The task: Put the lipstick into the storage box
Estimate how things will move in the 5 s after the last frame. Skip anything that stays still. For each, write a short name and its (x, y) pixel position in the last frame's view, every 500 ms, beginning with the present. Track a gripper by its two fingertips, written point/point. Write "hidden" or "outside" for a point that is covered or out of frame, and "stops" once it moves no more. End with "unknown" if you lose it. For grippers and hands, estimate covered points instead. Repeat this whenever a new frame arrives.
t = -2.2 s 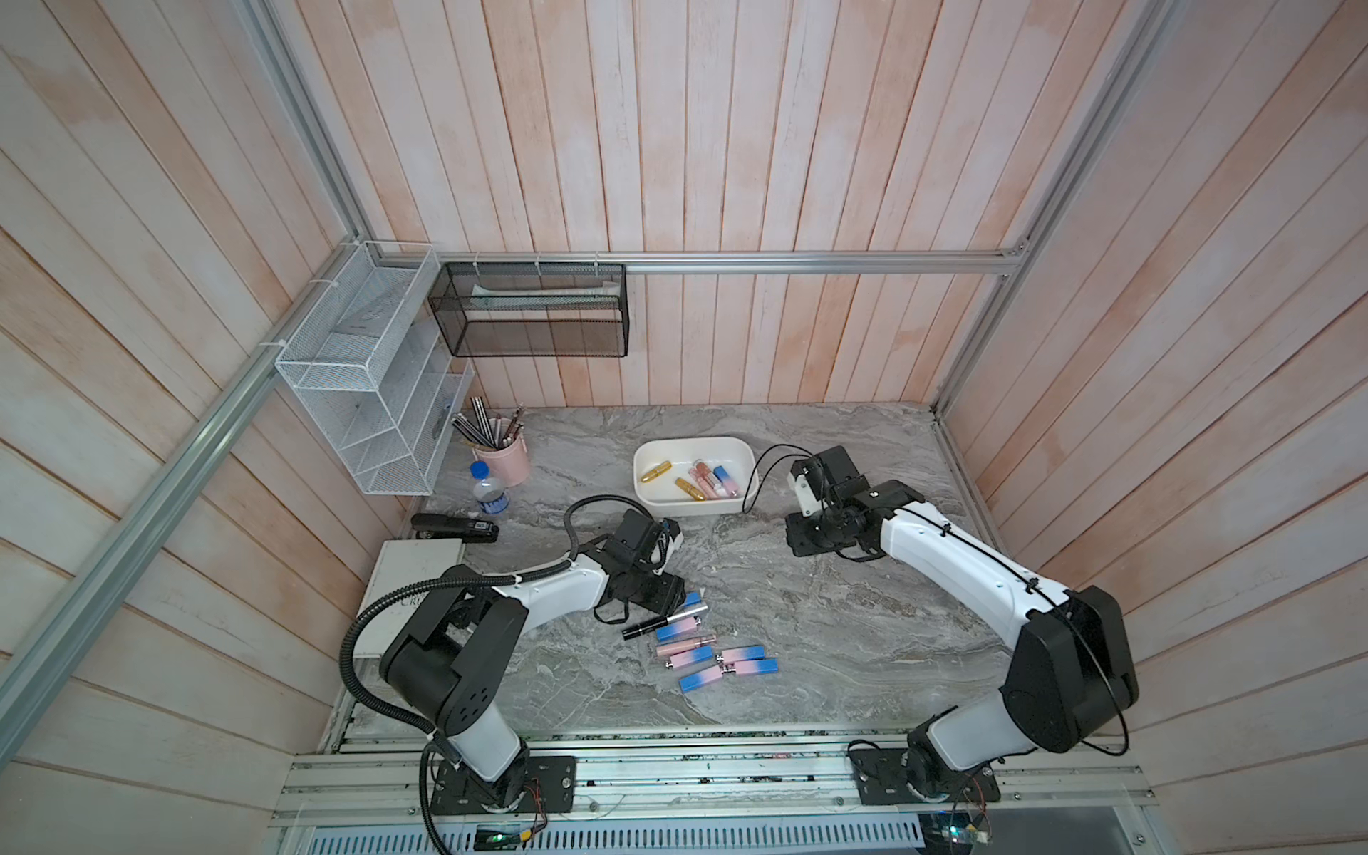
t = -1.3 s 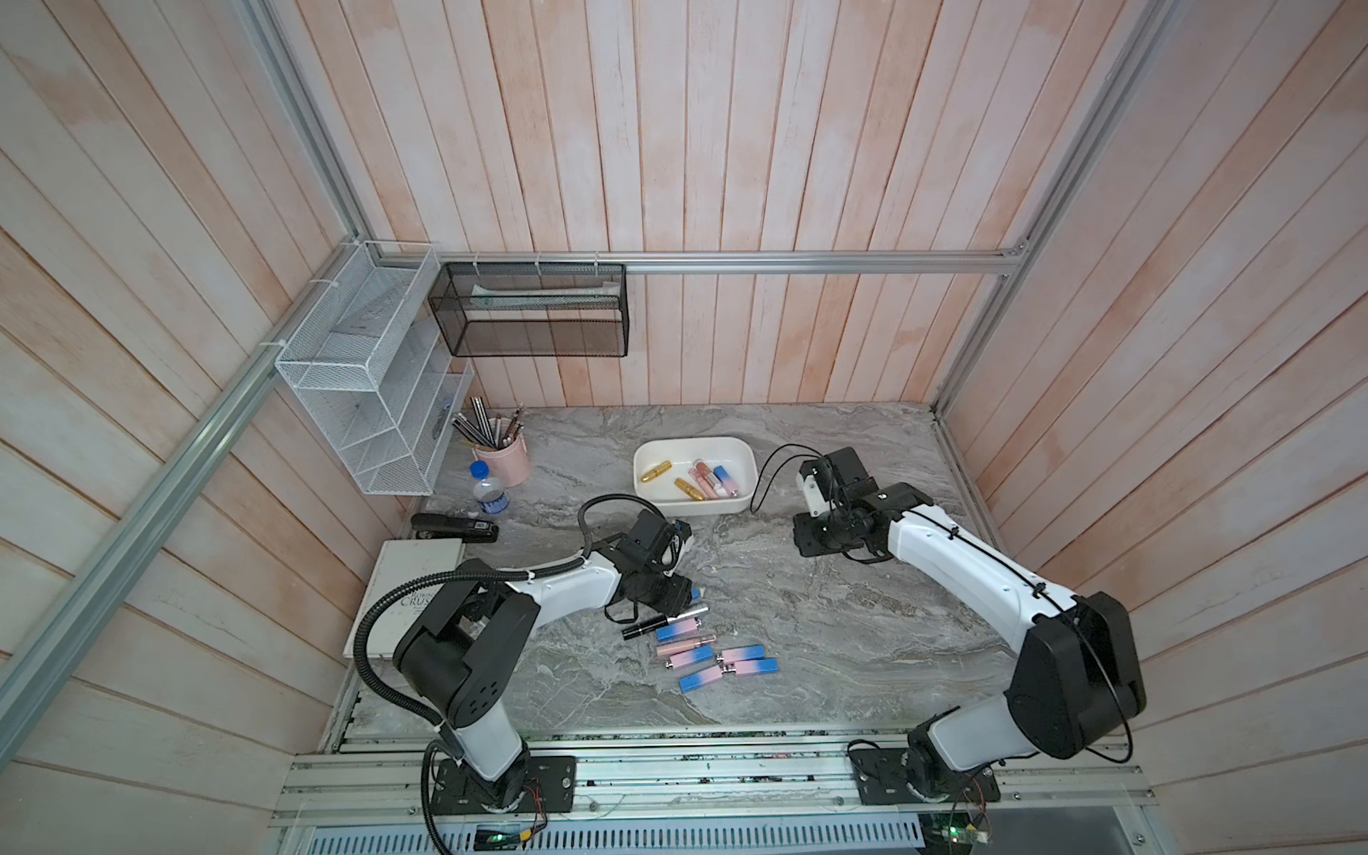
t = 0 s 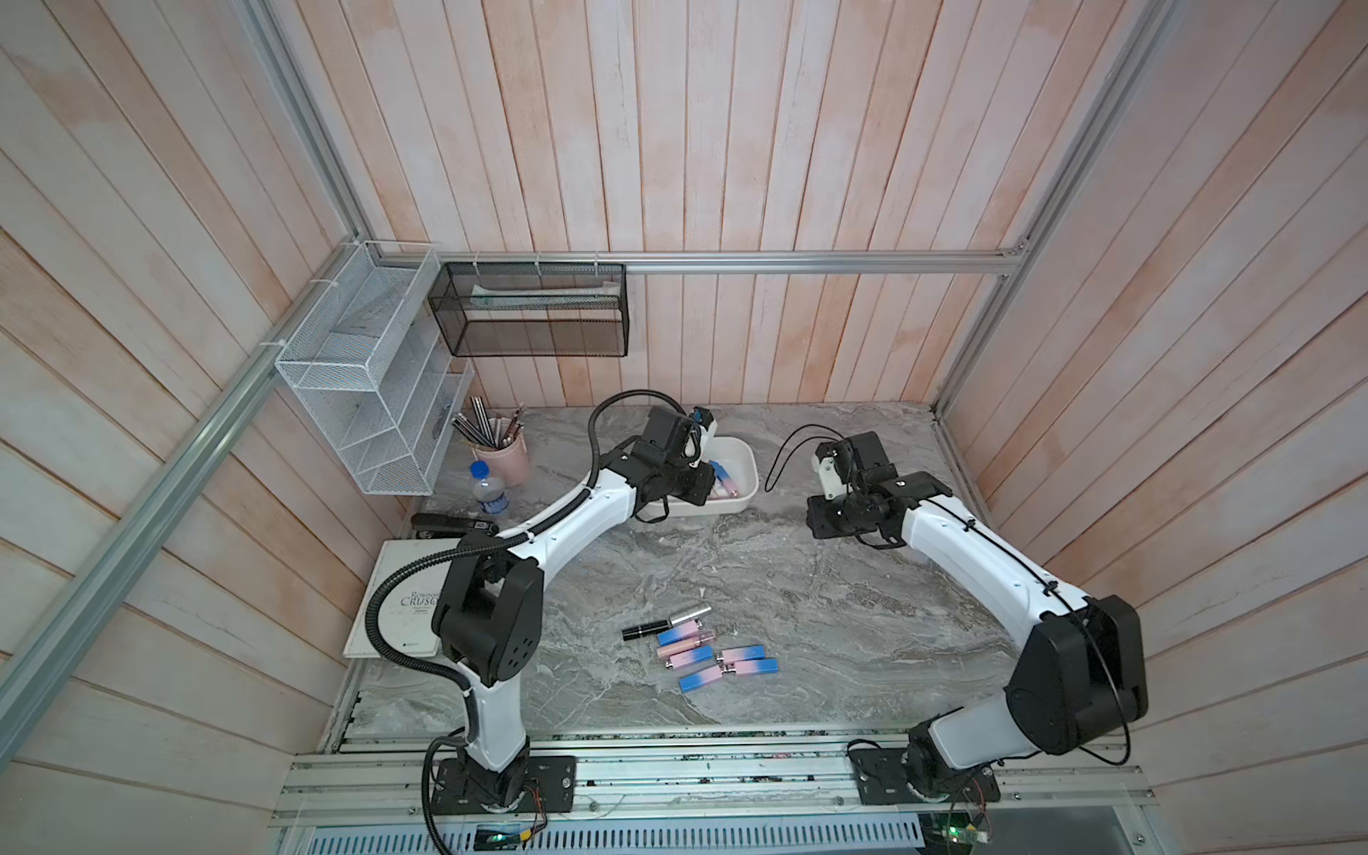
robot's left gripper: (703, 477)/(712, 481) (682, 457)/(691, 459) (666, 460)/(682, 465) (659, 470)/(684, 480) (651, 552)/(677, 563) (685, 573)/(708, 587) (688, 589)/(709, 605) (689, 594)/(709, 610) (683, 601)/(701, 615) (690, 599)/(698, 606) (699, 571)/(707, 579)
robot's right gripper: (808, 521)/(823, 520) (810, 516)/(825, 515) (811, 516)/(827, 515) (809, 516)/(825, 515) (797, 511)/(811, 510) (794, 506)/(808, 504) (807, 518)/(822, 517) (808, 523)/(823, 523) (811, 526)/(826, 526) (808, 527)/(823, 527) (789, 542)/(803, 541)

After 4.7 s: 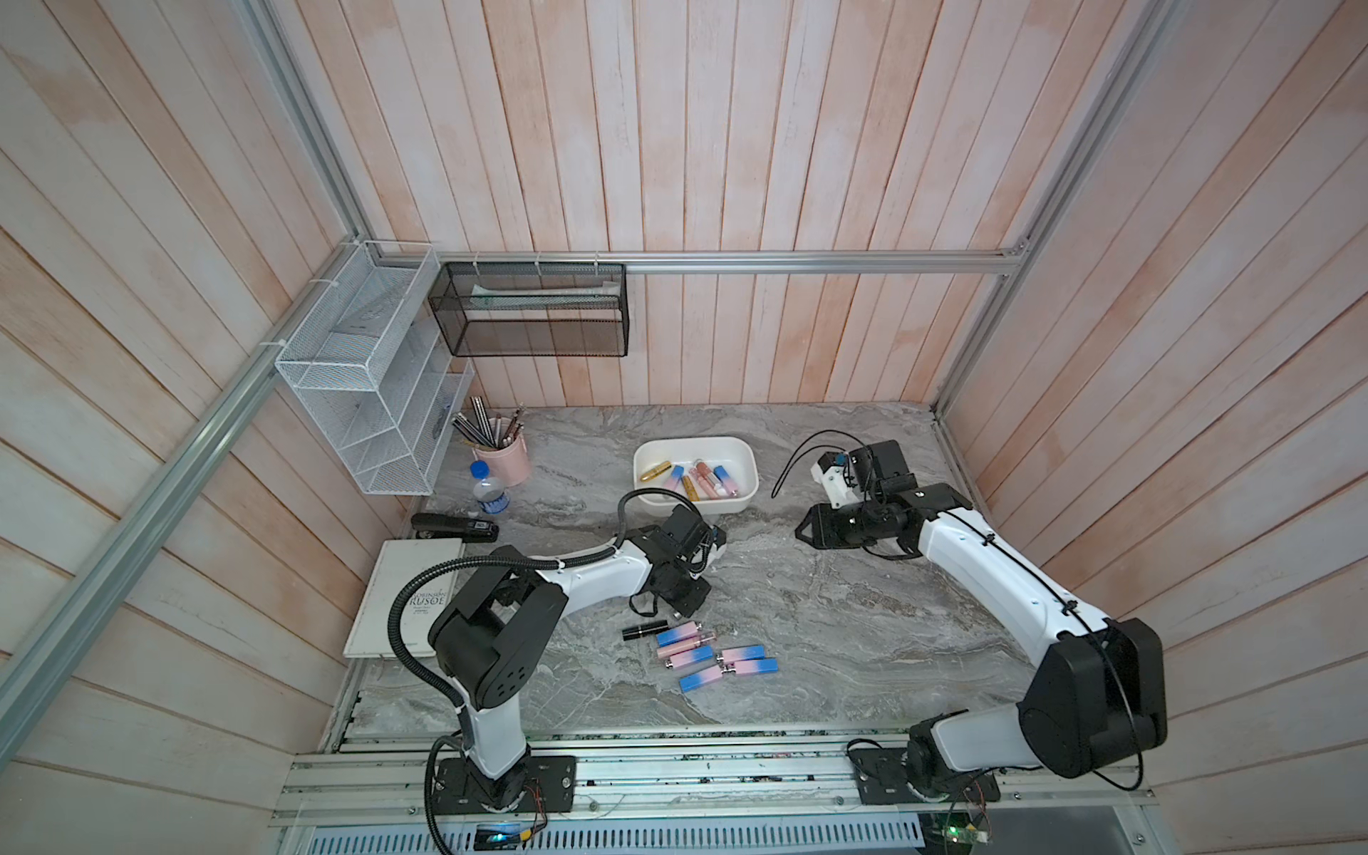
robot's left gripper: (692, 594)/(700, 601) (698, 533)/(707, 540) (695, 465)/(704, 470) (690, 462)/(699, 466) (676, 444)/(703, 456) (643, 538)/(670, 550) (632, 589)/(661, 595) (631, 621)/(659, 627) (634, 626)/(660, 634) (643, 626)/(666, 633) (646, 624)/(667, 630)
robot's right gripper: (797, 533)/(812, 533) (788, 541)/(802, 541) (781, 528)/(795, 529) (767, 510)/(781, 510) (763, 514)/(777, 513) (760, 527)/(775, 525) (756, 530)/(770, 527) (753, 532)/(767, 529) (756, 533)/(770, 529) stops

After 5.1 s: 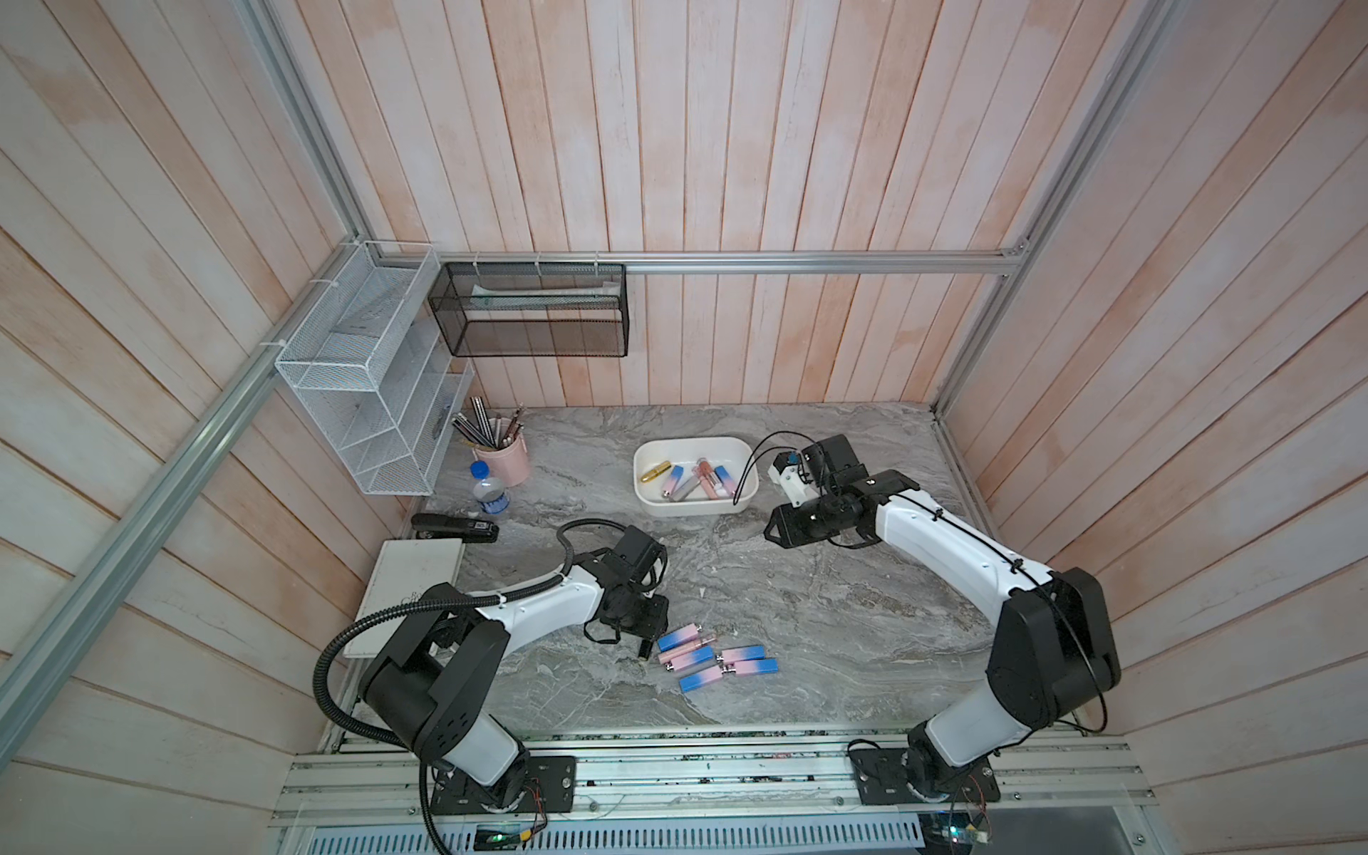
black lipstick: (650, 635) (658, 595) (666, 555) (672, 478) (674, 458) (678, 477) stops
robot's left gripper: (646, 624)/(666, 629) (648, 625)/(657, 628) (668, 549)/(678, 551) (681, 449)/(690, 451) (672, 448)/(680, 450) (665, 452)/(694, 457) (660, 513)/(691, 524) (685, 603)/(712, 619) (668, 625)/(691, 639) (663, 629)/(678, 639) (673, 626)/(682, 631)
robot's right gripper: (765, 535)/(780, 531) (766, 537)/(781, 534) (769, 535)/(785, 531) (772, 537)/(788, 534) (782, 530)/(798, 528) (783, 523)/(799, 521) (784, 534)/(800, 531) (785, 543)/(800, 541) (788, 549)/(804, 547) (797, 546)/(814, 546) (800, 547)/(817, 547)

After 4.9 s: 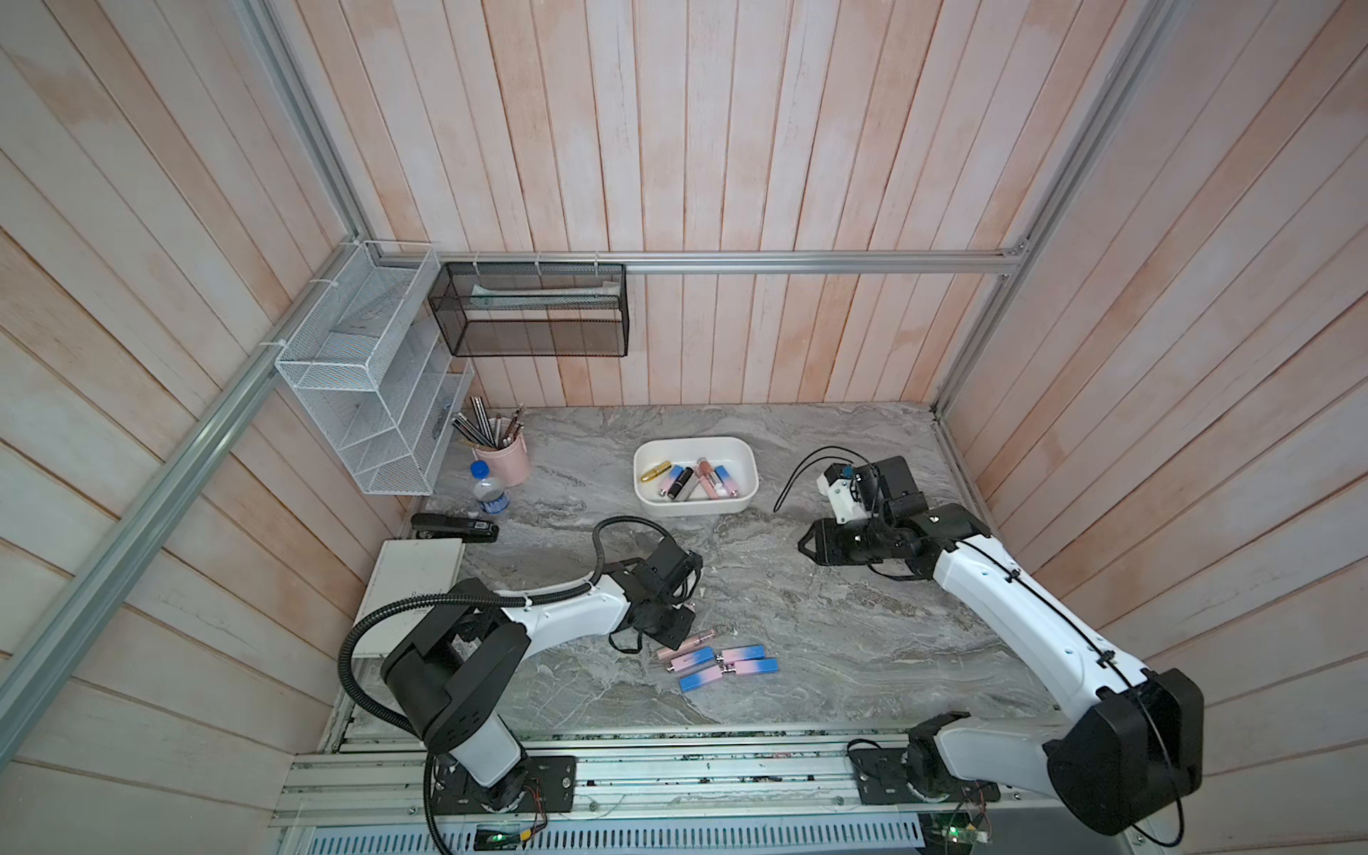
robot's left gripper: (674, 626)/(683, 632) (696, 553)/(706, 558) (685, 478)/(695, 481) (676, 467)/(692, 471) (668, 478)/(690, 485) (676, 574)/(697, 587) (671, 617)/(691, 629) (670, 635)/(688, 648) (666, 641)/(685, 653) (665, 644)/(683, 657) (675, 641)/(684, 648)

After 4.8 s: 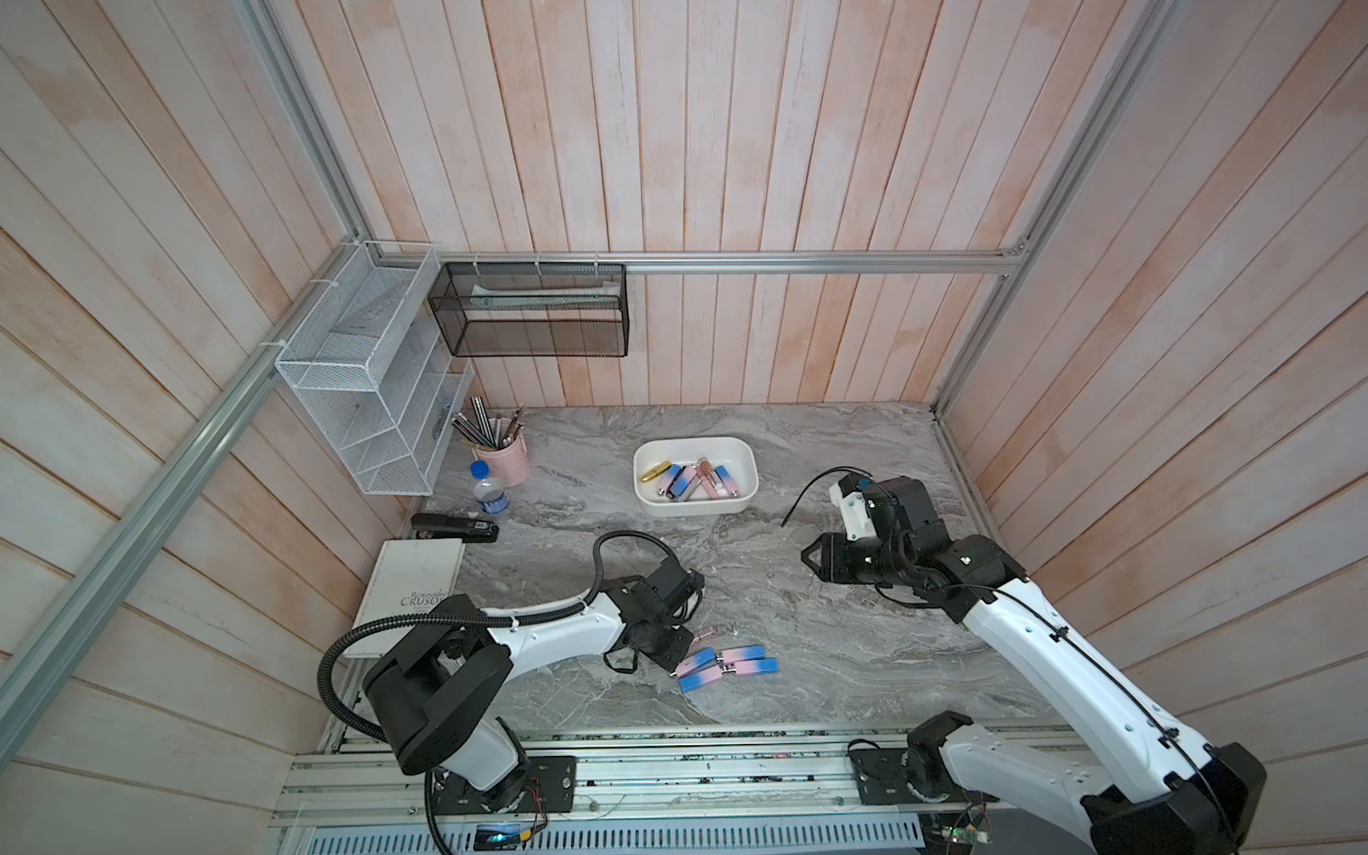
peach lip gloss tube: (688, 643) hidden hidden hidden hidden (652, 485) stops
robot's left gripper: (668, 643)/(683, 654) (676, 641)/(684, 647) (695, 596)/(703, 602) (690, 511)/(698, 516) (680, 470)/(687, 474) (664, 466)/(680, 472) (674, 488)/(691, 497) (688, 603)/(705, 615) (700, 641)/(717, 654) (691, 652)/(709, 665) (684, 660)/(702, 673)
robot's right gripper: (803, 555)/(821, 557) (803, 555)/(821, 557) (801, 550)/(820, 550) (801, 535)/(821, 536) (794, 524)/(813, 525) (789, 507)/(808, 509) (786, 503)/(805, 504) (796, 527)/(814, 528) (795, 548)/(814, 549) (766, 617)/(785, 617) (766, 637)/(785, 638)

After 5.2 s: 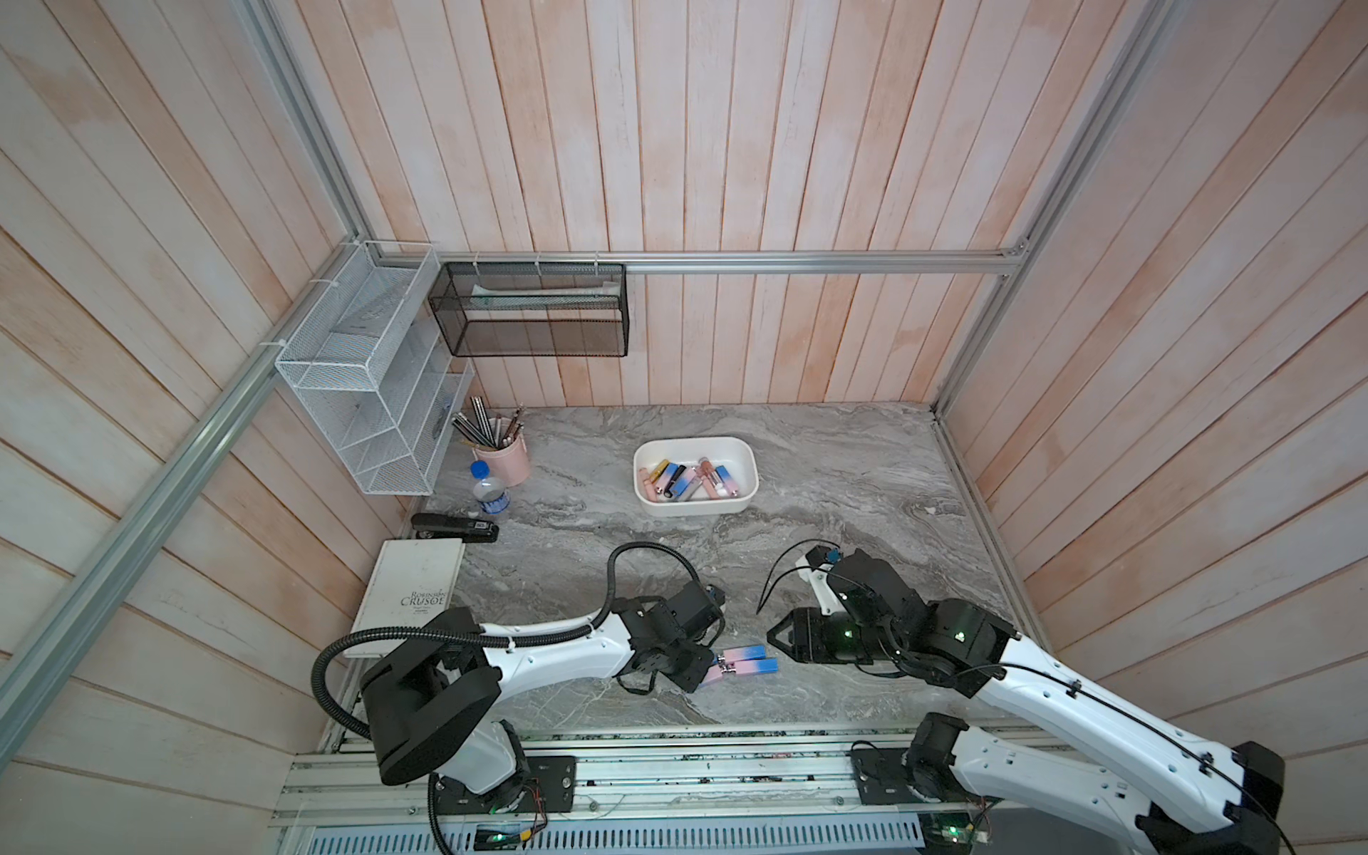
robot's left gripper: (687, 659)/(704, 672) (692, 660)/(707, 672) (686, 650)/(695, 657) (674, 527)/(684, 531) (679, 451)/(688, 455) (671, 461)/(687, 467) (668, 469)/(690, 477) (673, 589)/(699, 606) (700, 663)/(724, 688) (688, 679)/(712, 703) (701, 687)/(710, 697)
robot's right gripper: (769, 636)/(789, 637) (770, 633)/(790, 635) (764, 631)/(785, 632) (765, 599)/(786, 600) (767, 560)/(787, 563) (776, 548)/(795, 551) (781, 546)/(801, 549) (790, 547)/(811, 550) (804, 567)/(823, 571) (813, 573)/(832, 579) (813, 574)/(832, 580)

